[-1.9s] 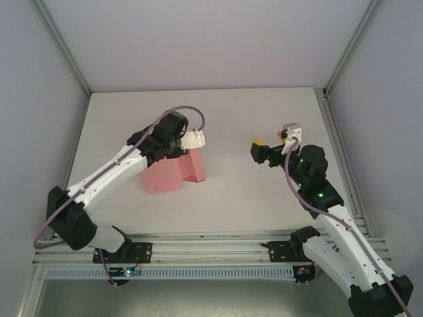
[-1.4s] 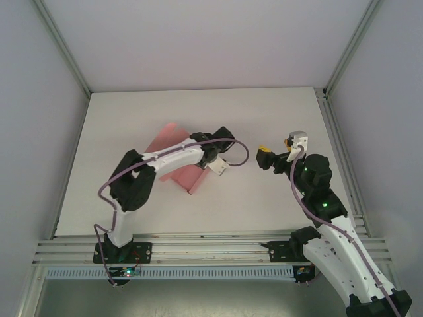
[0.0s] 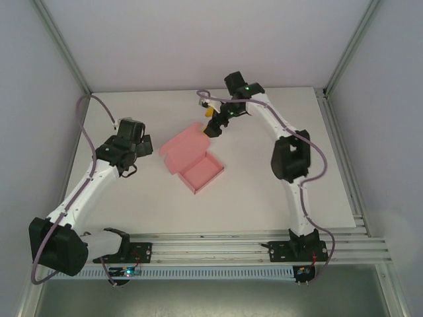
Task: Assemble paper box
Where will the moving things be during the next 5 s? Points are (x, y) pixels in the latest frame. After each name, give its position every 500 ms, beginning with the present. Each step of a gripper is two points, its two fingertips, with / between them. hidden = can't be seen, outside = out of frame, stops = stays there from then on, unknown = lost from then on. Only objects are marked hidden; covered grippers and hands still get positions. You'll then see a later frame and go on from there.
pink paper box: (192, 158) (193, 159) (193, 160) (196, 162) (198, 162) (197, 158) (195, 154) (196, 145) (201, 144) (201, 145) (200, 151)
robot's left gripper: (119, 145)/(144, 140) (137, 147)/(161, 143) (156, 150)/(177, 150) (163, 151)/(174, 154) (176, 155)/(178, 156) (176, 150)/(176, 150) (173, 145)/(174, 145) (177, 135)/(177, 134) (182, 134)/(182, 134) (186, 136)/(186, 136) (186, 151)/(193, 150)
robot's right gripper: (203, 131)/(206, 115) (200, 148)/(199, 141) (204, 139)/(204, 138) (209, 141)/(209, 141) (211, 142)/(211, 141) (216, 140)/(217, 137) (211, 137)/(211, 137) (209, 128)/(210, 128) (213, 131)/(213, 131) (217, 137)/(217, 137) (218, 146)/(218, 146)

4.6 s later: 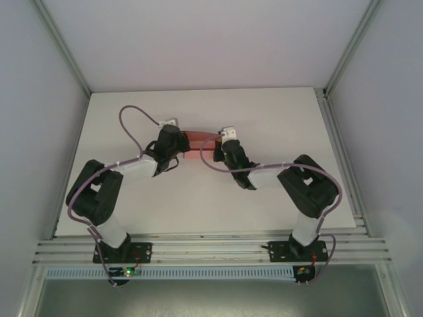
pink paper box: (201, 145) (200, 153) (198, 160) (197, 166) (200, 163) (202, 165) (205, 164) (207, 163) (206, 163) (206, 162) (212, 151)
robot's left gripper: (187, 137)/(187, 137) (183, 153)/(192, 152) (165, 159)/(186, 155) (162, 156)/(180, 142) (173, 167)/(187, 156) (180, 168)/(190, 160) (184, 163)/(193, 159) (190, 160)/(191, 159) (188, 162)/(189, 162) (188, 160)/(189, 159) (195, 133)/(215, 148)
robot's right gripper: (218, 139)/(218, 139) (216, 148)/(217, 148) (216, 153)/(216, 152) (215, 156)/(215, 156) (213, 169)/(218, 166) (210, 180)/(228, 164) (225, 155)/(245, 149) (223, 156)/(239, 155) (212, 155)/(225, 158) (210, 157)/(215, 159) (219, 146)/(223, 149)

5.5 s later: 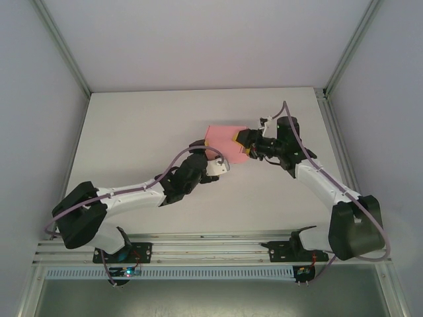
pink paper box: (227, 144) (227, 149) (223, 151) (213, 158) (206, 175) (206, 180) stops
robot's left gripper: (208, 143)/(217, 165) (213, 140)/(222, 158) (215, 147)/(220, 158) (205, 154)/(208, 163) (201, 174)/(203, 183) (201, 174)/(203, 183) (202, 174)/(203, 182) stops
robot's right gripper: (232, 138)/(236, 143) (233, 143)/(236, 150) (232, 139)/(238, 156) (253, 134)/(271, 136) (221, 160)/(230, 149) (226, 170)/(229, 163) (225, 164)/(225, 164) (220, 162)/(220, 162) stops

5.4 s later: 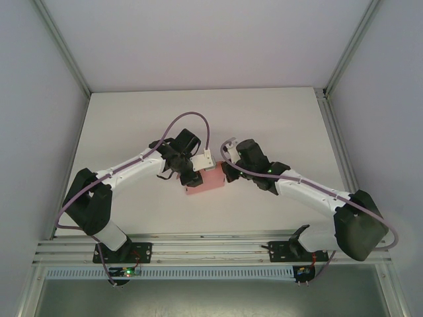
robot's left gripper: (200, 172)/(202, 180) (199, 170)/(203, 181) (196, 153)/(205, 167) (169, 166)/(182, 172) (175, 173)/(177, 174) (178, 171)/(178, 171) (177, 167)/(177, 167) (177, 172)/(177, 172) stops
robot's right gripper: (221, 164)/(221, 164) (222, 168)/(222, 168) (218, 166)/(219, 166) (217, 164)/(217, 164) (217, 164)/(217, 164) (217, 164)/(217, 164) (214, 164)/(214, 164) (214, 166)/(214, 165) stops

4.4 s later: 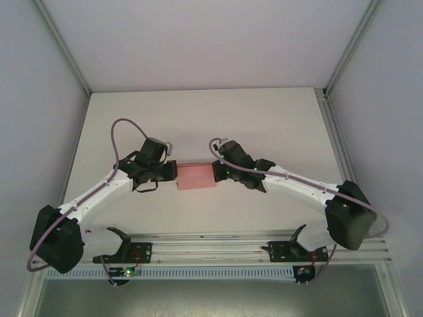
robot's left gripper: (178, 172)/(178, 172) (178, 172)/(178, 172) (177, 172)/(177, 172) (172, 176)/(185, 175) (161, 174)/(179, 161) (170, 177)/(179, 167) (174, 172)/(178, 167) (173, 172)/(177, 169) (176, 172)/(180, 169) (179, 168)/(179, 168) (178, 169)/(179, 169)
robot's right gripper: (213, 166)/(213, 166) (214, 168)/(214, 168) (213, 168)/(213, 168) (213, 170)/(213, 170) (212, 171)/(213, 171) (212, 172)/(212, 172) (207, 179)/(213, 176) (208, 181)/(221, 174) (207, 175)/(217, 171) (211, 173)/(215, 172) (213, 170)/(214, 170)

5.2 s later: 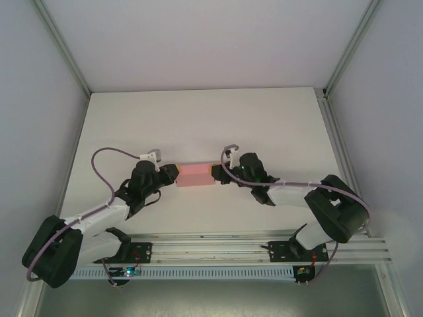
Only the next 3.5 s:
pink paper box: (196, 175) (190, 173) (188, 173) (187, 173) (197, 163) (205, 166) stops
robot's left gripper: (177, 167)/(179, 166) (163, 164)/(184, 158) (129, 162)/(152, 151) (123, 174)/(146, 163) (124, 178)/(146, 166) (123, 178)/(146, 166) (111, 163)/(134, 154) (118, 153)/(141, 149)
robot's right gripper: (209, 167)/(212, 166) (200, 167)/(214, 161) (196, 174)/(201, 151) (193, 181)/(191, 167) (208, 160)/(208, 150) (209, 183)/(209, 159) (266, 146)/(290, 141) (279, 150)/(303, 150)

